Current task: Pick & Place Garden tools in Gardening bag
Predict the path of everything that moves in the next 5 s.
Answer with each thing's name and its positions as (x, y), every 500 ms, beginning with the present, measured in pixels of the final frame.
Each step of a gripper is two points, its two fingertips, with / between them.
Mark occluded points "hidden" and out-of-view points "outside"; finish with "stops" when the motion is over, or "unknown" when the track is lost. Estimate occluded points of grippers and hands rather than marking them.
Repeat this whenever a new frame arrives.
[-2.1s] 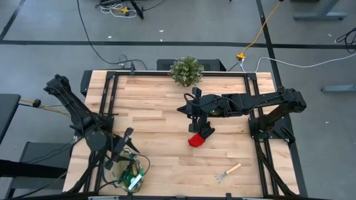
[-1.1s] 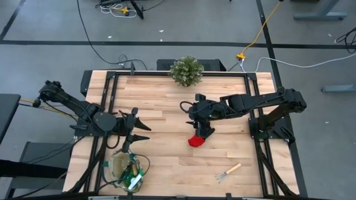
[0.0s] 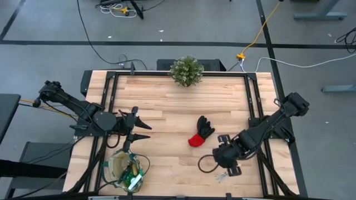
small hand rake with wooden handle: (228, 173) (228, 173) (228, 173) (228, 173) (228, 173) (228, 173) (229, 174) (229, 174) (229, 174) (225, 174) (213, 162)
robot's left gripper: (152, 129)/(150, 137) (152, 127)/(150, 135) (152, 127)/(151, 135) (152, 125)/(151, 133) (152, 123)/(151, 131) (152, 121)/(152, 129) stops
robot's right gripper: (223, 164)/(221, 156) (233, 171)/(230, 163) (235, 174)/(231, 167) (235, 175)/(231, 168) (233, 173)/(228, 166) (235, 175)/(230, 169) (236, 177)/(233, 171) (235, 176)/(231, 171) (233, 174)/(232, 172) (231, 173)/(230, 171) (216, 165)/(216, 163)

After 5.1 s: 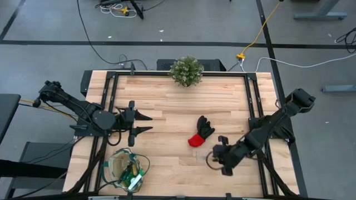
small hand rake with wooden handle: (210, 159) (202, 144) (194, 130) (189, 114) (188, 106) (188, 100) stops
robot's left gripper: (152, 119)/(153, 127) (153, 118)/(153, 126) (154, 112)/(155, 120) (158, 100)/(159, 108) (169, 99)/(169, 107) (176, 98)/(176, 105) (178, 101)/(178, 109) (175, 99)/(175, 107) (173, 100)/(171, 108) (176, 94)/(175, 102) (176, 94)/(175, 101)
robot's right gripper: (213, 161)/(213, 159) (201, 143)/(202, 141) (195, 133)/(195, 132) (188, 118)/(188, 117) (187, 108)/(187, 108) stops

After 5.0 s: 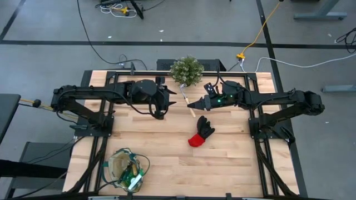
small hand rake with wooden handle: (187, 101) (187, 99) (187, 98) (187, 98) (187, 97) (187, 96) (187, 96) stops
robot's left gripper: (176, 94)/(175, 101) (176, 94)/(176, 101) (176, 94)/(176, 101) (176, 94)/(176, 102) (177, 99)/(177, 107) (183, 98)/(182, 107) (183, 97)/(182, 106) (183, 97)/(182, 105) (184, 97)/(182, 105) (184, 94)/(182, 101) (184, 94)/(182, 99)
robot's right gripper: (187, 105)/(188, 106) (187, 103)/(187, 103) (187, 105)/(187, 105) (187, 103)/(187, 103) (187, 102)/(187, 102) (187, 100)/(187, 100) (187, 100)/(187, 100) (187, 100)/(187, 100) (187, 99)/(187, 99) stops

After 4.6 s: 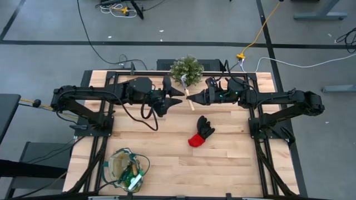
small hand rake with wooden handle: (187, 93) (187, 93) (187, 93) (187, 92) (187, 92) (187, 93) (187, 93) (184, 93) (175, 95) (165, 100) (156, 109)
robot's left gripper: (184, 94)/(182, 100) (184, 94)/(182, 99) (187, 93)/(184, 97) (189, 88)/(186, 92) (189, 89)/(186, 92) (188, 90)/(187, 92) (189, 91)/(187, 92) (186, 90)/(185, 92) (177, 91)/(177, 94) (167, 99)/(167, 103) (161, 107)/(159, 110)
robot's right gripper: (187, 97)/(187, 98) (187, 97)/(187, 98) (187, 97)/(187, 98) (187, 98)/(187, 98) (187, 97)/(187, 97) (187, 97)/(187, 97) (187, 94)/(187, 96) (191, 91)/(190, 93) (195, 88)/(194, 87) stops

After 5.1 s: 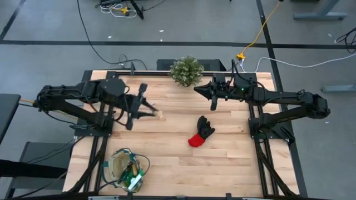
small hand rake with wooden handle: (154, 111) (141, 133) (127, 155) (121, 167) (123, 169) (126, 168) (127, 169) (130, 172) stops
robot's left gripper: (158, 111)/(157, 115) (143, 132)/(140, 135) (131, 157)/(128, 159) (123, 170)/(119, 171) (125, 170)/(122, 171) (128, 168)/(125, 170) (129, 168)/(125, 170) (134, 167)/(126, 171) (144, 156)/(138, 161) (155, 137)/(151, 142) (160, 119)/(158, 125)
robot's right gripper: (194, 88)/(194, 88) (193, 91)/(193, 91) (193, 92)/(193, 92) (193, 92)/(193, 92) (193, 92)/(193, 92) (193, 91)/(193, 91) (193, 91)/(193, 91) (193, 91)/(193, 91) (193, 91)/(193, 91) (193, 92)/(193, 91) (193, 102)/(194, 96)

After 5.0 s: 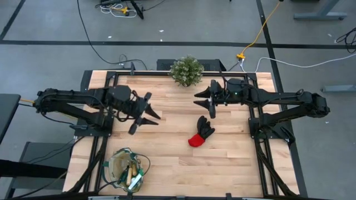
robot's left gripper: (160, 119)/(158, 125) (161, 117)/(159, 123) (162, 114)/(160, 119) (162, 111)/(161, 117) stops
robot's right gripper: (193, 102)/(194, 96) (196, 109)/(196, 100) (207, 107)/(207, 98) (215, 106)/(215, 96) (215, 119)/(212, 110) (213, 129)/(209, 121) (212, 135)/(206, 125) (210, 138)/(203, 128) (210, 137)/(202, 127) stops

